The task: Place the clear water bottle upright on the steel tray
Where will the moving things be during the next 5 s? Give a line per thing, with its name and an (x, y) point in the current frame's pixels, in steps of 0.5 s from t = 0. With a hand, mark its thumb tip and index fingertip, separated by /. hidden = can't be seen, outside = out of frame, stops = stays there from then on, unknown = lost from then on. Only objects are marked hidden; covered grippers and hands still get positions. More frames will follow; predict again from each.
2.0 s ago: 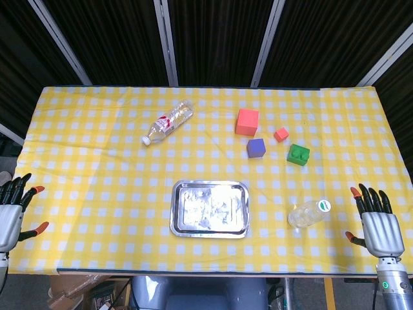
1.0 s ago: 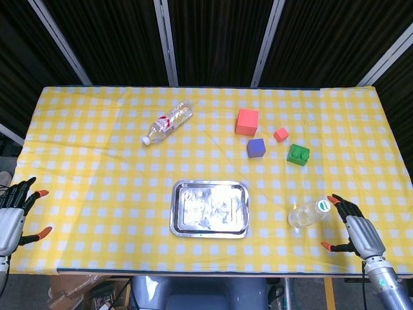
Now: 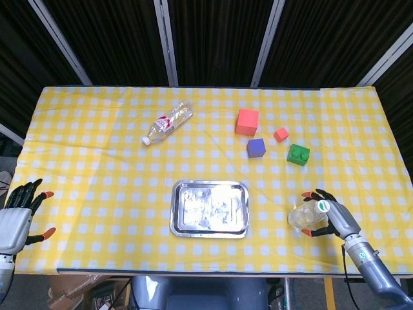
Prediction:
clear bottle with green-and-white cap: (308, 214) (306, 213) (304, 211) (299, 210) (267, 216) (241, 216) (224, 216) (233, 207) (283, 189) (274, 199) (244, 208)
right robot hand: (302, 231)/(302, 194) (300, 227)/(299, 196) (297, 224)/(298, 198) (290, 222)/(293, 198) (258, 230)/(259, 206) (234, 230)/(234, 206) (218, 230)/(217, 205) (225, 221)/(225, 196) (271, 204)/(274, 179) (263, 214)/(264, 190) (237, 223)/(235, 197)

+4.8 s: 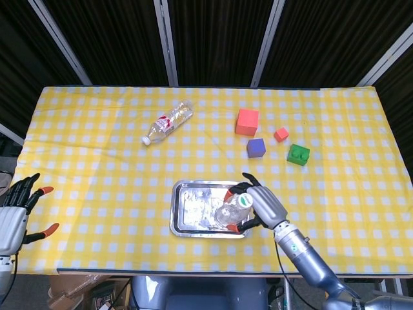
clear bottle with green-and-white cap: (233, 211) (259, 204) (277, 191) (279, 177) (278, 189) (269, 192) (270, 185) (263, 205) (247, 213) (232, 212) (218, 209)
right robot hand: (227, 226)/(225, 200) (251, 219)/(251, 193) (267, 207)/(268, 180) (268, 195)/(268, 165) (268, 206)/(268, 178) (260, 209)/(259, 181) (261, 204)/(258, 174) (256, 223)/(253, 195) (241, 228)/(239, 203) (227, 226)/(225, 202) (213, 222)/(211, 199)

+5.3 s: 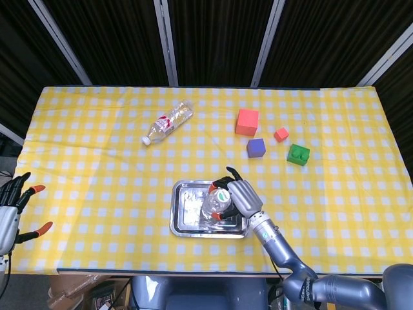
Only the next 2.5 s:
right robot hand: (212, 215)/(209, 192) (212, 219)/(209, 196) (218, 222)/(214, 198) (221, 227)/(212, 182) (246, 216)/(239, 172) (292, 213)/(286, 169)

